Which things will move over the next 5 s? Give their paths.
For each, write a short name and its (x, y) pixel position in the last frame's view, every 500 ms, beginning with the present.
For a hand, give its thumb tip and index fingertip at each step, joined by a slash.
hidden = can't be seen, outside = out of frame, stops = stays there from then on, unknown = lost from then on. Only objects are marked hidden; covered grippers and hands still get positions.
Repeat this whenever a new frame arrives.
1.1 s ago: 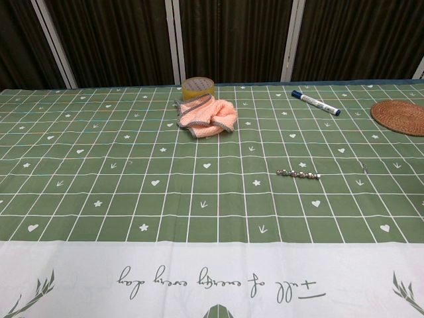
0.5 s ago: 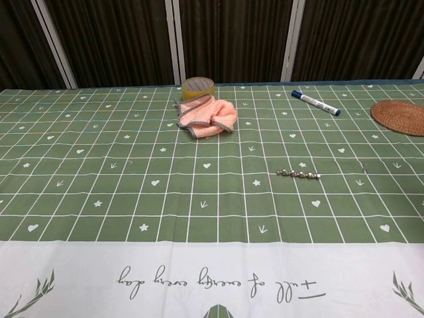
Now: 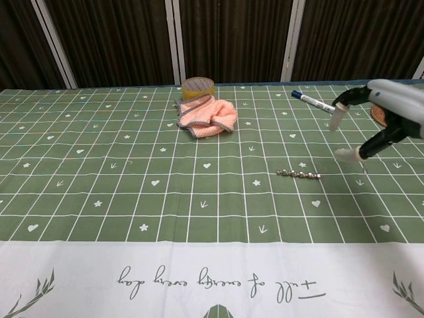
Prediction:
metallic magnetic bead stick: (299, 174) (299, 174) (299, 174) (299, 174) (298, 175) (302, 159) (318, 128) (345, 124) (358, 133) (358, 141) (361, 141)
robot hand: (336, 154)/(332, 129) (303, 160)/(302, 147) (290, 168)/(289, 159) (283, 175)/(284, 167) (281, 176)/(282, 169) (287, 157)/(289, 150) (309, 120)/(312, 114) (336, 114)/(340, 109) (352, 123)/(355, 117) (352, 130)/(356, 124) (355, 130)/(358, 125)

